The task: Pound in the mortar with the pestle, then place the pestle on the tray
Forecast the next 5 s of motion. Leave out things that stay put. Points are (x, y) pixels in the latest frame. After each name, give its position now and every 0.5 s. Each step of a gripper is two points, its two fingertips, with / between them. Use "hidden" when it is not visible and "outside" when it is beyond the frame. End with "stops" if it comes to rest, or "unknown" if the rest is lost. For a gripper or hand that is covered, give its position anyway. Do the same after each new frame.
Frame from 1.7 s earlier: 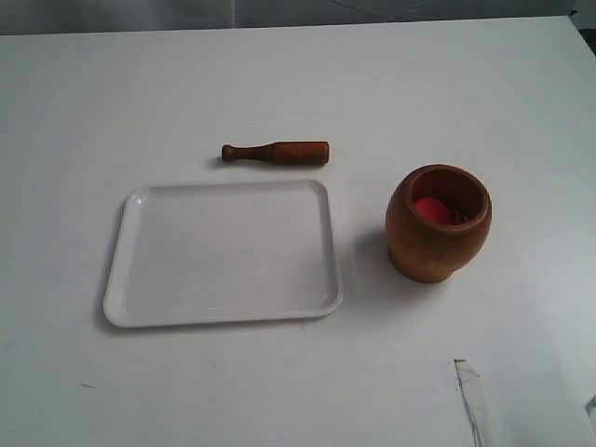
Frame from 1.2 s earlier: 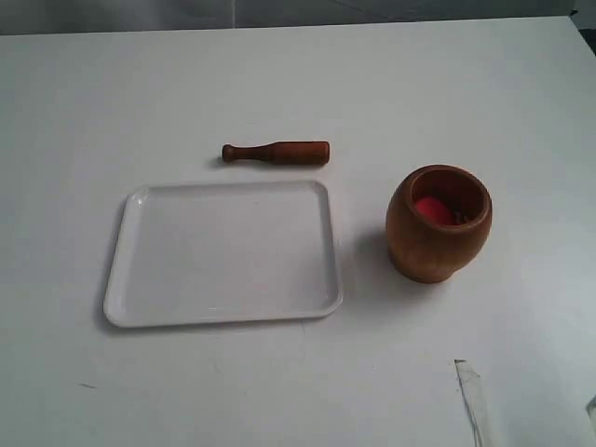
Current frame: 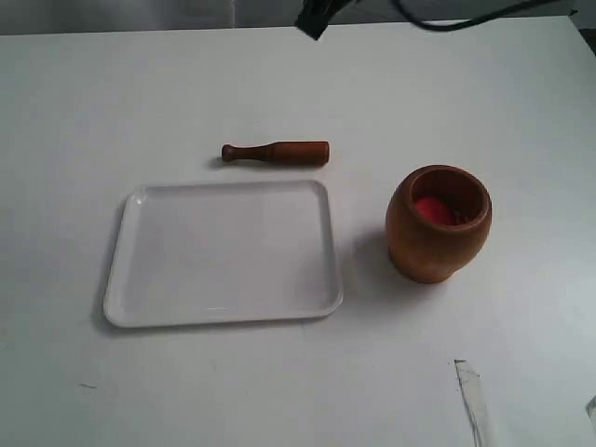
brown wooden pestle: (278, 154) (278, 154) (278, 154) (278, 154) (260, 99) (242, 44) (267, 8) (372, 9) (462, 121) (468, 149) (474, 177)
robot's right gripper: (312, 16)/(312, 16) (264, 117)/(264, 117) (237, 148)/(249, 115) (233, 170)/(240, 136) (238, 167)/(241, 154) (218, 86)/(224, 72) outside outside (478, 92)/(501, 84) (469, 117)/(491, 108) (475, 151)/(496, 142)

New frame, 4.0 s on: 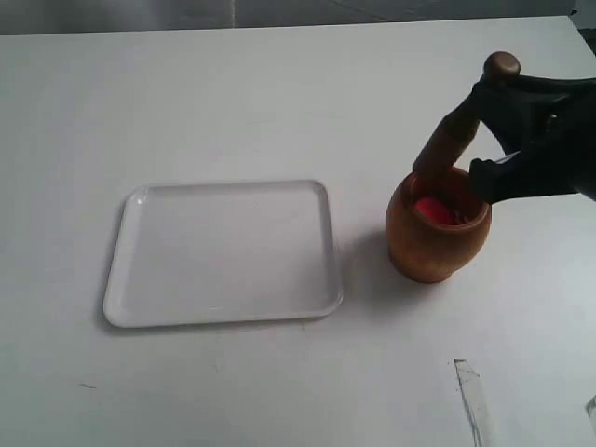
brown wooden pestle: (462, 121) (468, 149) (474, 177) (475, 175) (463, 129) (469, 162) (475, 167) (480, 160) (472, 166) (502, 86) (456, 160)
robot's right gripper: (478, 92)/(501, 84) (469, 117)/(491, 108) (475, 151)/(496, 142) (503, 140)/(525, 131) (464, 100)/(487, 87) (471, 164)/(492, 154) (511, 65)/(536, 55) (487, 131)/(509, 120) (476, 134)/(497, 125) (515, 52)/(540, 41) (450, 152)/(469, 143)

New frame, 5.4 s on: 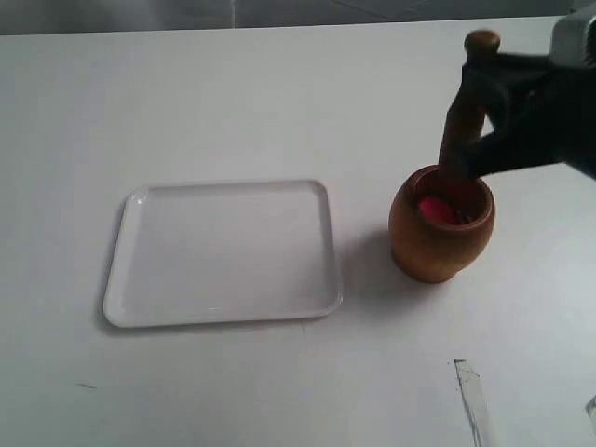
brown wooden pestle: (468, 112) (368, 125) (254, 214) (234, 247) (227, 257) (213, 277) (202, 290) (203, 281) (203, 288) (203, 284) (203, 283)
robot's right gripper: (472, 62)/(494, 52) (338, 105)/(355, 92) (219, 190)/(231, 177) (190, 226)/(190, 226) (121, 60)/(121, 60) (351, 110)/(351, 110) (471, 147)/(471, 147) outside outside outside outside

